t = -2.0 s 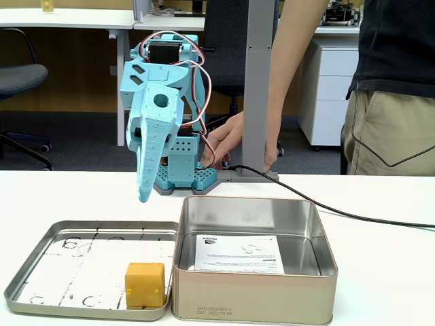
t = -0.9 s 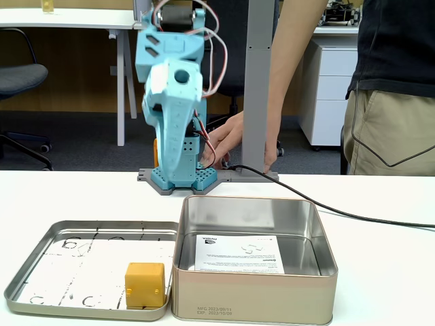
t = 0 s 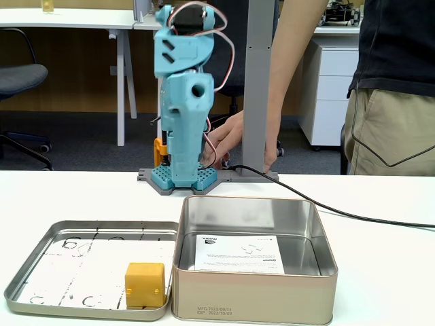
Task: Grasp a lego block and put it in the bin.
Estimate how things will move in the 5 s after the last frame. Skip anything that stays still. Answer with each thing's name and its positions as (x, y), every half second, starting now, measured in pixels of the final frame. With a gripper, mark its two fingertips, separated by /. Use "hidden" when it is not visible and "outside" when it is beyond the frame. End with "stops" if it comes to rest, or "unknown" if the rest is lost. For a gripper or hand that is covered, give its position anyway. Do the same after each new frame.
yellow lego block: (145, 285) (145, 285) (145, 285) (145, 285) (145, 285) (145, 285) (145, 285) (145, 285) (145, 284) (147, 280) (164, 231)
gripper: (192, 175)/(191, 177) (179, 201)/(180, 199) (166, 232)/(166, 225) (149, 270)/(151, 259) (138, 294)/(142, 279) (130, 302)/(135, 286) (138, 308)/(141, 291) (140, 320)/(142, 299) (139, 325)/(141, 310) (142, 319)/(143, 313) (132, 292)/(133, 287)

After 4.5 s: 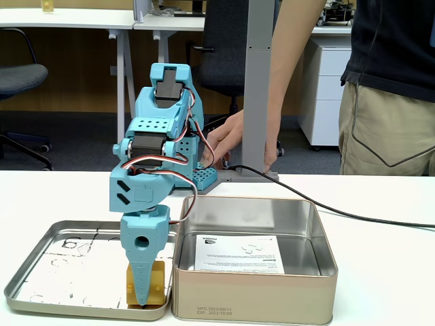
yellow lego block: (145, 283) (163, 235) (180, 186) (277, 194) (249, 235) (244, 242) (238, 250) stops
gripper: (142, 319)/(142, 314) (134, 296)/(135, 292) (183, 213)/(181, 212) (296, 216)/(289, 215) (269, 263)/(263, 260) (246, 271)/(242, 267) (266, 254)/(247, 246) (173, 207)/(174, 209) (142, 276)/(143, 276) (157, 285)/(157, 285) (163, 284)/(163, 283)

